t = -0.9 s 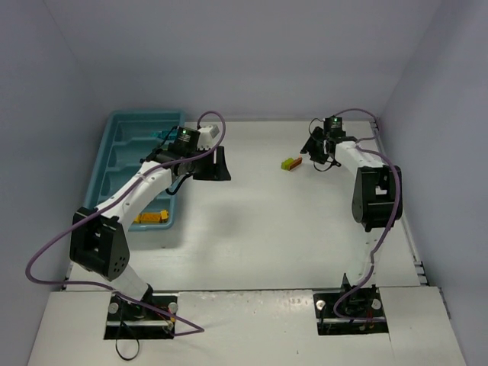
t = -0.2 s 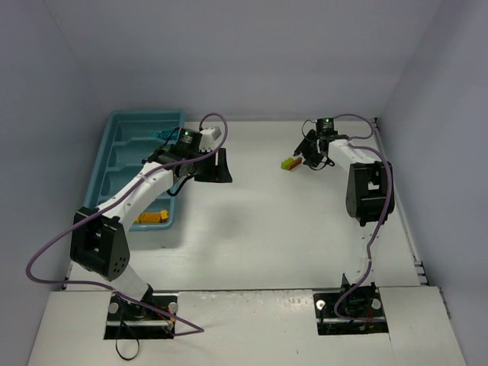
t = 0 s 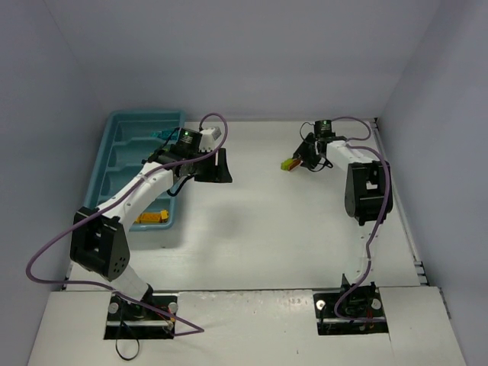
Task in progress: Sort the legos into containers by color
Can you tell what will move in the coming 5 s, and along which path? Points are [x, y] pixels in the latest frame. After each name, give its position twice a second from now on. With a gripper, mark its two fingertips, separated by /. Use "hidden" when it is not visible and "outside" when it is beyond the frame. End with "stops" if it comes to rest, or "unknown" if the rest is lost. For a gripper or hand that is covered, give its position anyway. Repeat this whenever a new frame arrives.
lime green lego brick: [287, 163] [287, 168] [262, 164] [258, 166] [254, 170] [241, 170] [212, 165] [183, 159] [162, 156] stops
brown lego brick: [295, 163] [291, 167] [266, 162] [259, 161] [255, 161] hidden hidden hidden [272, 176] [270, 175] [262, 168]
robot's left gripper: [221, 179]/[232, 180] [223, 178]/[234, 179] [240, 175]/[249, 176] [247, 172]/[257, 172] [249, 172]/[259, 171] [254, 170]/[257, 170] [244, 176]/[248, 176] [172, 144]/[177, 142] [154, 148]/[161, 146] [162, 144]/[173, 140] [239, 165]/[250, 166]
robot's right gripper: [294, 158]/[299, 163] [289, 162]/[290, 163] [262, 153]/[263, 154] [252, 159]/[253, 159] [250, 159]/[251, 159] [249, 160]/[250, 160] [258, 165]/[259, 165] [268, 169]/[269, 169] [268, 172]/[270, 172] [266, 168]/[268, 168] [259, 161]/[260, 162]

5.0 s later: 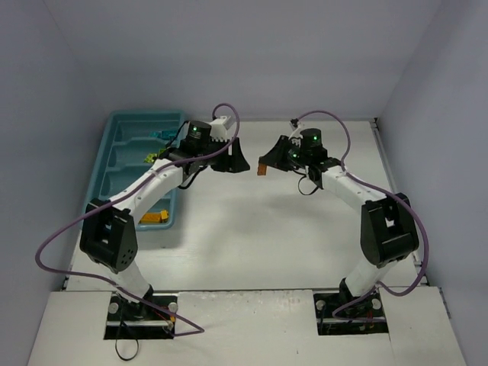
brown lego brick: [262, 168] hidden hidden [231, 164] hidden hidden [162, 185] stops
robot's left gripper: [238, 165]/[248, 166] [253, 170]/[264, 172] [256, 173]/[264, 174] [251, 176]/[255, 177] [185, 164]/[190, 163] [143, 176]/[151, 171] [144, 179]/[156, 173] [129, 156]/[148, 149] [97, 173]/[122, 168] [63, 226]/[98, 214] [66, 240]/[100, 227]
robot's right gripper: [259, 161]/[261, 162] [255, 161]/[256, 162] [251, 162]/[252, 162] [245, 158]/[260, 163] [275, 139]/[291, 146] [277, 145]/[294, 153] [278, 149]/[295, 156] [295, 136]/[318, 139] [313, 140]/[342, 139] [332, 165]/[365, 162] [334, 171]/[366, 168]

